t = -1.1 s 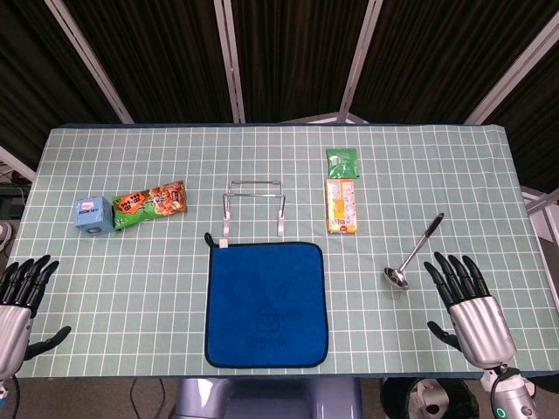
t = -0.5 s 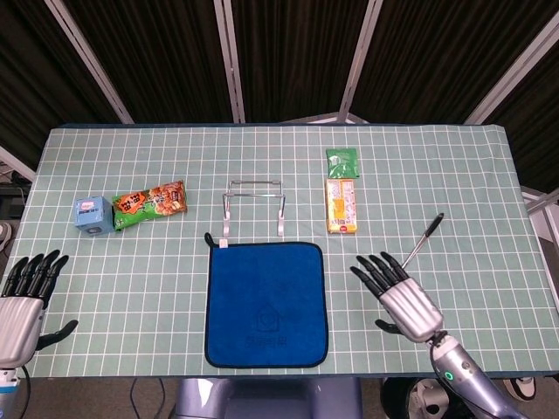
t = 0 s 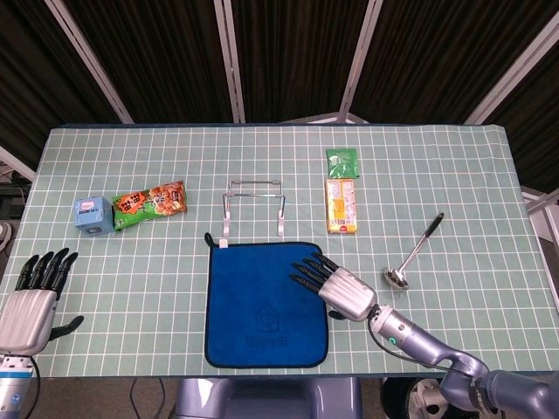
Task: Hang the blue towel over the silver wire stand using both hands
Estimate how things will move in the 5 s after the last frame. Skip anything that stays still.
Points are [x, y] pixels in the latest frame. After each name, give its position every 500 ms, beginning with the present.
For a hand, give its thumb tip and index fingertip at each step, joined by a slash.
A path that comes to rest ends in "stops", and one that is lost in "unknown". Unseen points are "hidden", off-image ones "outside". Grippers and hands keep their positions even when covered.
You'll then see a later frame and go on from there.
left robot hand: [83, 318]/[77, 253] [89, 316]/[86, 252] [90, 315]/[86, 252] [89, 316]/[86, 253] [90, 316]/[87, 253] [92, 317]/[88, 254] [98, 317]/[98, 255] [147, 305]/[161, 263] [190, 297]/[209, 272] [213, 295]/[229, 280] [228, 292]/[237, 284]
right robot hand: [329, 313]/[290, 276] [320, 307]/[277, 277] [324, 304]/[282, 275] [322, 304]/[280, 277] [311, 302]/[271, 276] [304, 298]/[277, 278] [299, 295]/[289, 284] [296, 291]/[289, 282] [297, 288]/[289, 279] stops

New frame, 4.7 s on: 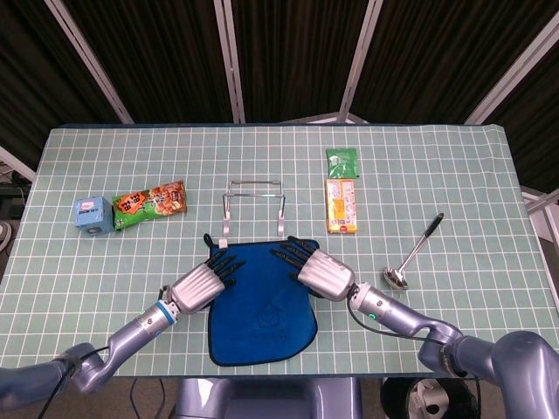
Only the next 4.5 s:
blue towel: [262, 302] [264, 299] [263, 288] [259, 262] [250, 220] [247, 193] [248, 194] [249, 206] stops
left robot hand: [220, 294]/[235, 282] [229, 288]/[236, 282] [222, 275]/[228, 268] [213, 247]/[219, 238] [202, 200]/[208, 190] [197, 172]/[202, 161] [196, 175]/[202, 164] [196, 188]/[201, 177] [195, 203]/[204, 165] [178, 212]/[184, 154]
right robot hand: [299, 285]/[290, 276] [300, 283]/[292, 274] [301, 272]/[293, 262] [300, 245]/[291, 234] [296, 201]/[286, 187] [295, 172]/[288, 160] [299, 176]/[292, 164] [302, 189]/[296, 178] [304, 203]/[288, 167] [321, 214]/[298, 159]

